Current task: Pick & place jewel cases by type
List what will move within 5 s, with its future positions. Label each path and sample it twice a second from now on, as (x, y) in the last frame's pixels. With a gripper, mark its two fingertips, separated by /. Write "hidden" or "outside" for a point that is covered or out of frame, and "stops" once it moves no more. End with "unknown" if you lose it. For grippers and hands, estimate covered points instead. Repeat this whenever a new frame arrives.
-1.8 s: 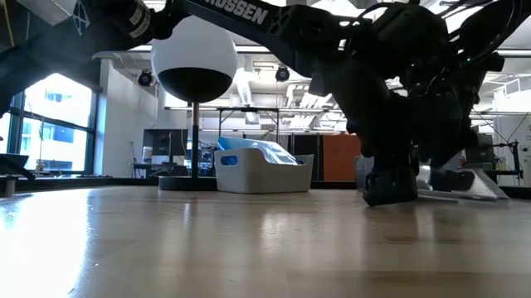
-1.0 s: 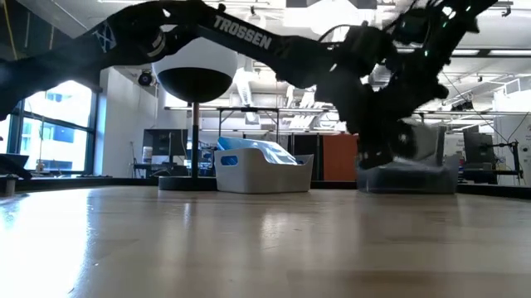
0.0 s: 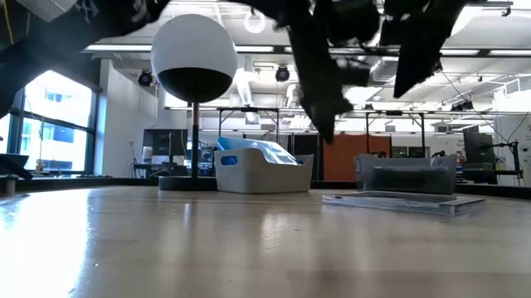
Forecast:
clear jewel case with black insert: (403, 203) (403, 203) (405, 203) (410, 203) (414, 204) (418, 202) (428, 196) (440, 199) (444, 200) (451, 203) (464, 214)
left gripper: (329, 144)/(331, 139) (328, 170)/(331, 166) (333, 188)/(336, 185) (347, 193)/(351, 190) (359, 197)/(363, 194) (361, 197)/(365, 194) (366, 197)/(370, 194) (369, 199)/(373, 195) (376, 199)/(381, 196) (385, 201)/(390, 197) (395, 206)/(401, 202)
right gripper: (397, 98)/(394, 93) (440, 123)/(434, 120) (472, 151)/(458, 146) (485, 184)/(456, 170) (495, 210)/(455, 189) (499, 205)/(460, 180) (512, 195)/(473, 166) (526, 199)/(479, 169) (529, 201)/(488, 169) (529, 204)/(495, 169) outside

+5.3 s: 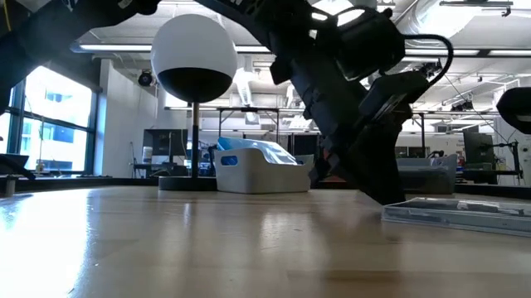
clear jewel case with black insert: (470, 216) (472, 216) (472, 200) (480, 205) (481, 200) (492, 174) (523, 145) hidden hidden hidden hidden
left gripper: (397, 209)/(403, 205) (397, 211)/(404, 208) (394, 212)/(402, 209) (392, 214)/(400, 211) (393, 214)/(401, 211) (422, 216)/(430, 212) (501, 206)/(513, 199) (526, 232)/(528, 224) (529, 229)/(529, 219) (529, 217)/(529, 206) (466, 225)/(478, 219)

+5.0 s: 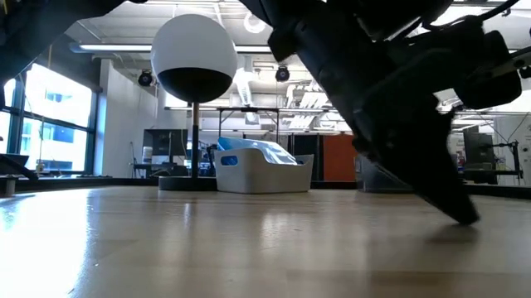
clear jewel case with black insert: hidden hidden (434, 131) (338, 133) (338, 132) (368, 114) (394, 137) (403, 153) (408, 163) stops
left gripper: (466, 225)/(478, 219) (324, 117)/(330, 113) (283, 35)/(290, 31) outside outside outside outside outside outside outside (157, 22)/(158, 14)
right gripper: outside outside (455, 116)/(445, 113) (364, 116)/(366, 111) (352, 123)/(356, 117) (370, 116)/(376, 109) (391, 132)/(396, 125) (409, 151)/(406, 145) (428, 147)/(402, 148) (420, 75)/(408, 73) (416, 18)/(415, 14)

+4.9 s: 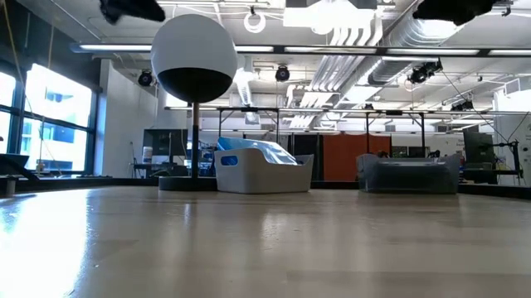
left gripper: (162, 22)/(164, 15) (138, 22)/(135, 12) (131, 45)/(128, 38) (126, 83)/(126, 77) stops
right gripper: (414, 17)/(413, 12) (425, 23)/(424, 18) (412, 80)/(411, 74) stops

